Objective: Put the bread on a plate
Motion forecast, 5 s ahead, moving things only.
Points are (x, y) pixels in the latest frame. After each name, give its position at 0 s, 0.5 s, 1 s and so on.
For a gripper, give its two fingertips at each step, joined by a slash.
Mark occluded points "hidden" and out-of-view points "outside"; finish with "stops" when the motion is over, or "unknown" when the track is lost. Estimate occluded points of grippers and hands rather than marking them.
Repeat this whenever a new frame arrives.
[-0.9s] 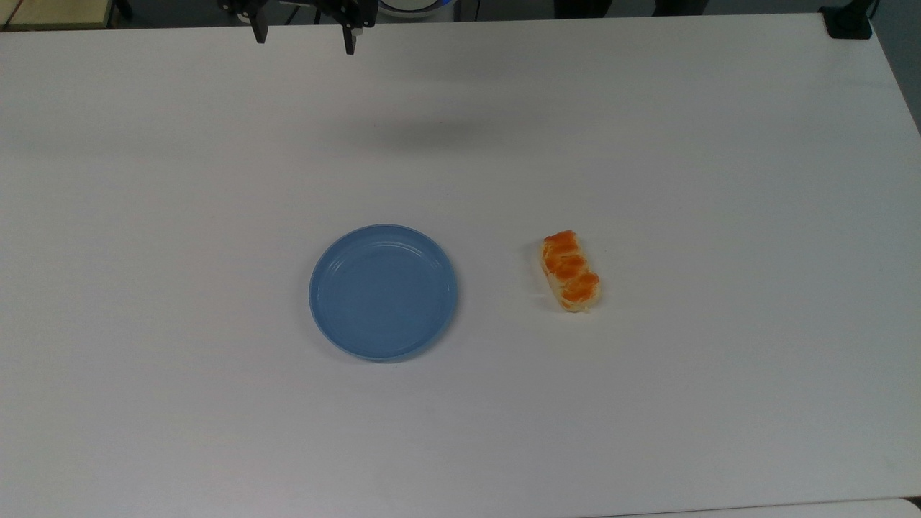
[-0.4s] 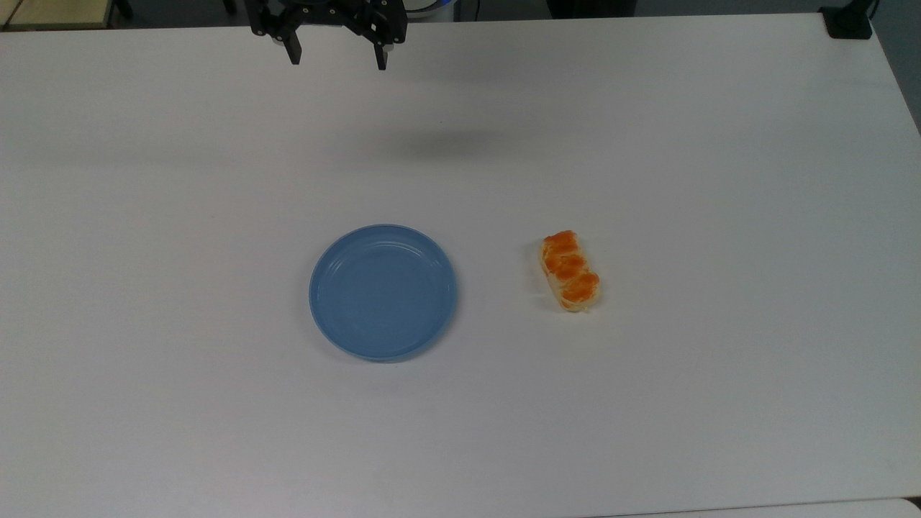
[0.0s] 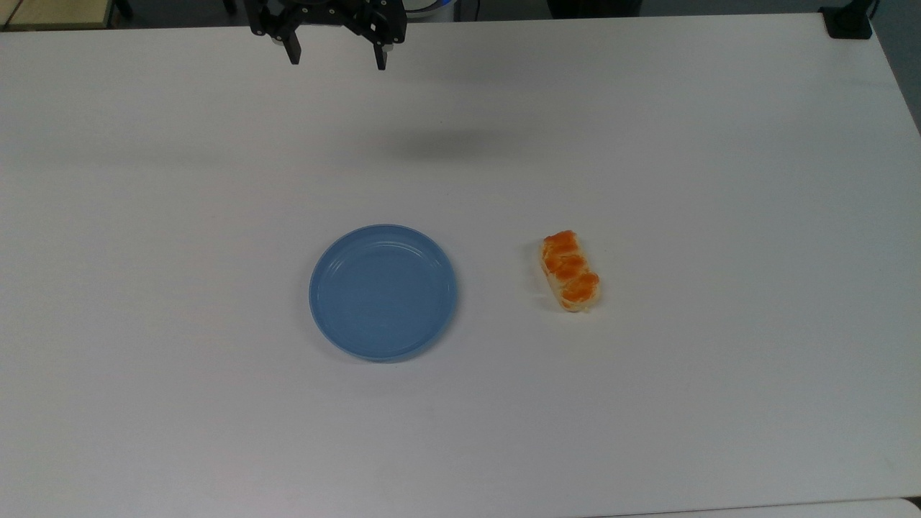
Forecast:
golden bread roll: (570, 270) (570, 270) (570, 270) (570, 270) (570, 270) (570, 270) (570, 270) (570, 273) (538, 279) (445, 289) (387, 294)
gripper: (301, 62)/(379, 67) (301, 62)/(379, 67) (301, 62)/(379, 67) (332, 91)/(410, 93) (458, 165)/(529, 155) (526, 227)/(587, 214) (546, 269)/(605, 260) (556, 279)/(587, 275) (544, 287)/(568, 284) (423, 292)/(451, 290) (364, 298)/(393, 297)

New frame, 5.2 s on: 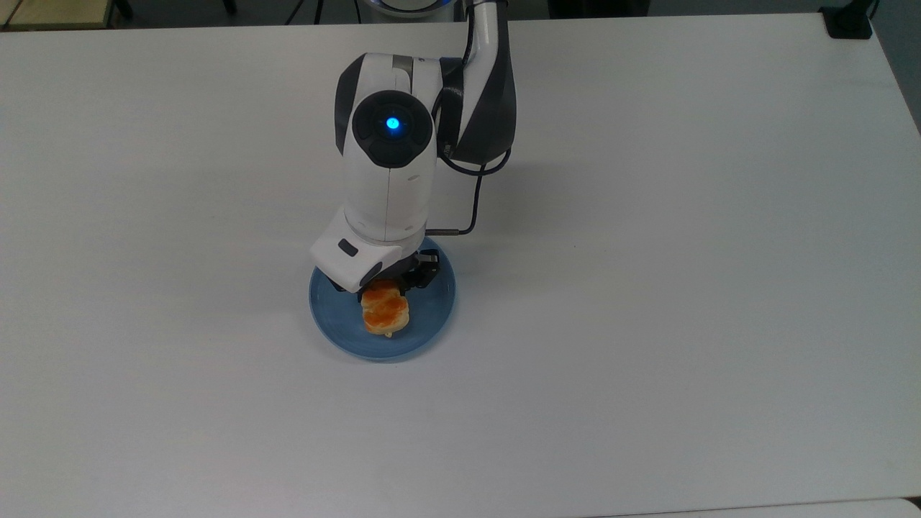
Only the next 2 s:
gripper: (364, 297)/(400, 295) (350, 290)/(415, 289) (328, 154)/(406, 156) (292, 56)/(373, 59) (299, 59)/(380, 60)

